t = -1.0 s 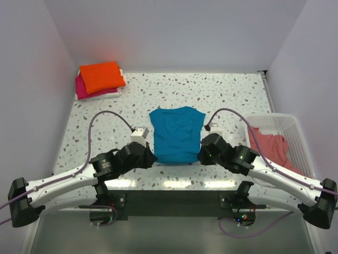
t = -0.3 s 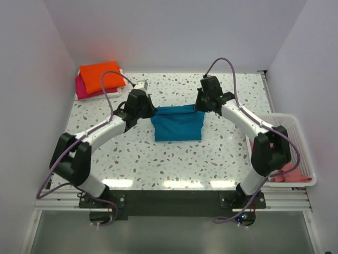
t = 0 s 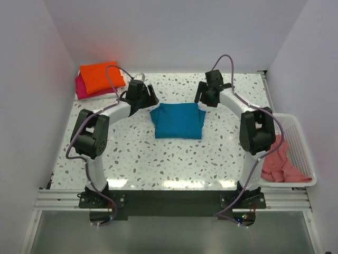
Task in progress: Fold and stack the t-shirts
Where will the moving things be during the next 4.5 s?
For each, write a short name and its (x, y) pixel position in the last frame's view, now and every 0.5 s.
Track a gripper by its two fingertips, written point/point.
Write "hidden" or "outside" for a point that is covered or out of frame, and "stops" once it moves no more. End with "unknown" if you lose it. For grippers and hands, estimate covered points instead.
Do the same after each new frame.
teal t-shirt: (178, 121) (178, 121) (178, 121) (175, 117) (161, 108) (139, 93) (125, 81) (126, 73) (110, 75) (104, 76)
robot's left gripper: (149, 103)/(158, 100) (145, 110)/(158, 106) (153, 115)/(165, 113) (165, 117)/(166, 117) (142, 87)/(142, 87) (126, 69)/(126, 69) (119, 61)/(119, 61) (120, 54)/(120, 54) (86, 56)/(92, 56) (80, 66)/(96, 61)
robot's right gripper: (196, 102)/(207, 105) (194, 115)/(206, 117) (193, 120)/(205, 122) (190, 116)/(202, 118) (187, 107)/(201, 109) (181, 114)/(195, 115) (179, 113)/(194, 114) (179, 112)/(194, 112) (178, 110)/(192, 110) (181, 114)/(196, 115)

